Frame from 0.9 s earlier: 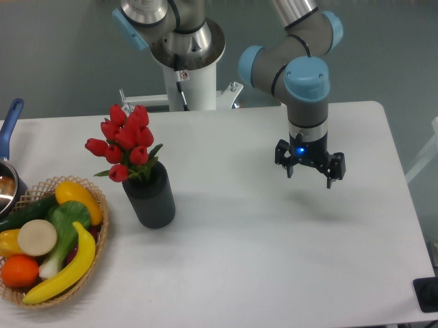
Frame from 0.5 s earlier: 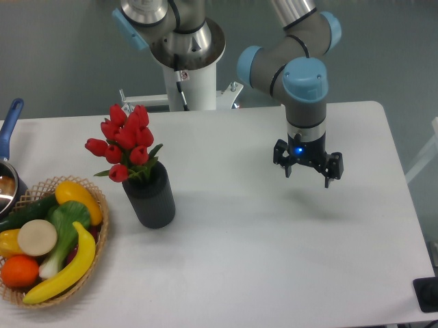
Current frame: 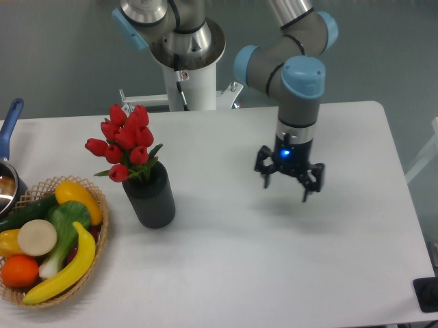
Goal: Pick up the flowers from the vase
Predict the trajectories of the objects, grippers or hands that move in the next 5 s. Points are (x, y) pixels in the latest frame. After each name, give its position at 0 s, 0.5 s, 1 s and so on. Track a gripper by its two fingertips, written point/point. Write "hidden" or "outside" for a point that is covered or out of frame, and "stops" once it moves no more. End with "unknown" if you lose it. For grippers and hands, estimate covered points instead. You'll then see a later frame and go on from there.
red tulip bouquet: (127, 146) (127, 146) (127, 146) (127, 146) (126, 150) (124, 163) (122, 159) (129, 147) (154, 129) (170, 113) (201, 113)
gripper: (306, 198)/(270, 186) (254, 197)/(220, 181) (218, 181)/(186, 162) (173, 172)/(147, 149) (159, 172)/(135, 146) (152, 186)/(135, 166) (141, 172)/(141, 172) (141, 158)/(141, 158) (160, 138)/(160, 138) (162, 127)/(162, 127) (192, 115)/(192, 115)

